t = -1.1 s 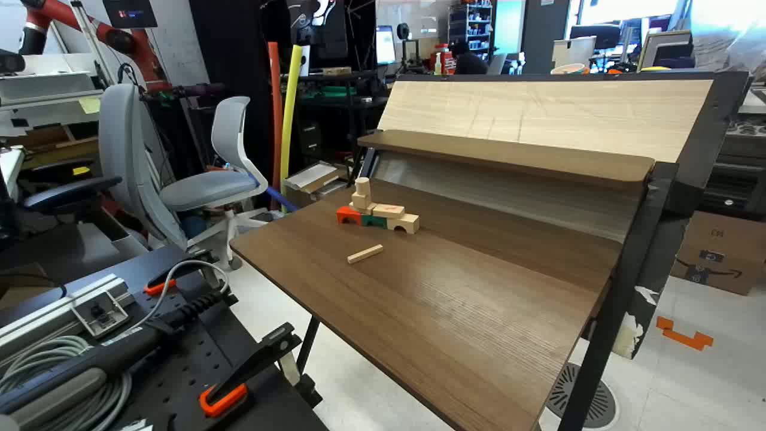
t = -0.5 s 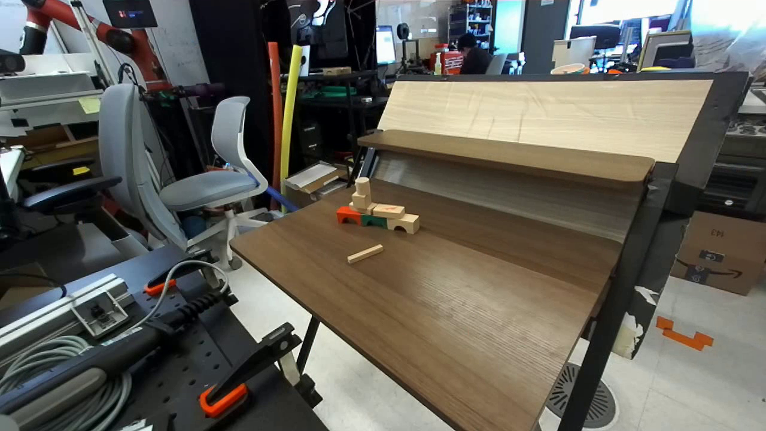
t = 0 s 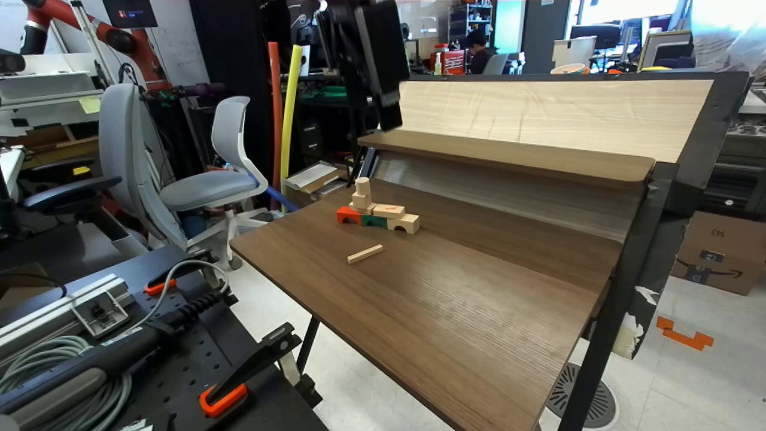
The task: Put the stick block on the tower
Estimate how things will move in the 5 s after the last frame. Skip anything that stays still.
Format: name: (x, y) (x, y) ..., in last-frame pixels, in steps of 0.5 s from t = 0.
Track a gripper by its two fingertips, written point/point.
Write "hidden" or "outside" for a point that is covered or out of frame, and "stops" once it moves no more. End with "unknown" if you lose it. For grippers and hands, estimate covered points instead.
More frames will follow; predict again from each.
gripper: (391, 127)/(361, 109) (401, 228)/(371, 203) (396, 266)/(371, 239) (376, 271)/(352, 246) (376, 270)/(353, 245) (377, 270)/(353, 245) (380, 264)/(356, 240) (375, 257)/(351, 234) (376, 261)/(354, 238) (373, 262)/(359, 249) (370, 255)/(367, 252)

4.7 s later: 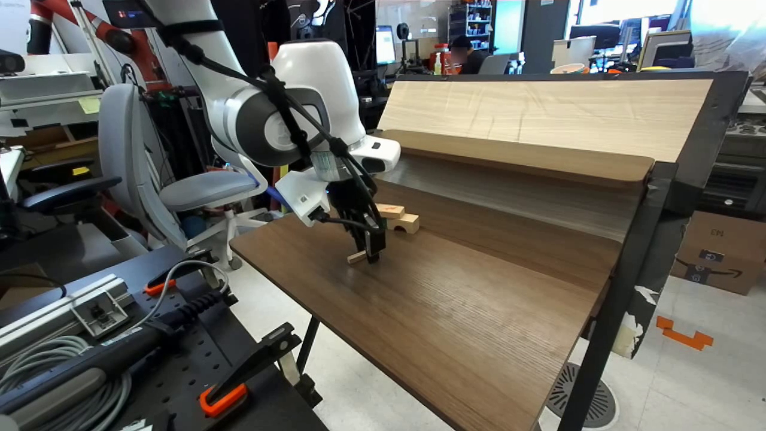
thin wooden stick block: (365, 254) (358, 241) (350, 228) (351, 180) (349, 164) (350, 162) (356, 168) (358, 171) (360, 174) stops
gripper: (373, 260)/(363, 250) (368, 254)/(365, 251) (356, 235)/(353, 233) (356, 183)/(354, 181) (353, 165)/(351, 163) (355, 162)/(353, 160) (361, 169)/(359, 166) (364, 173)/(363, 170) (365, 175)/(364, 173) (367, 177)/(364, 172) (372, 171)/(363, 157)

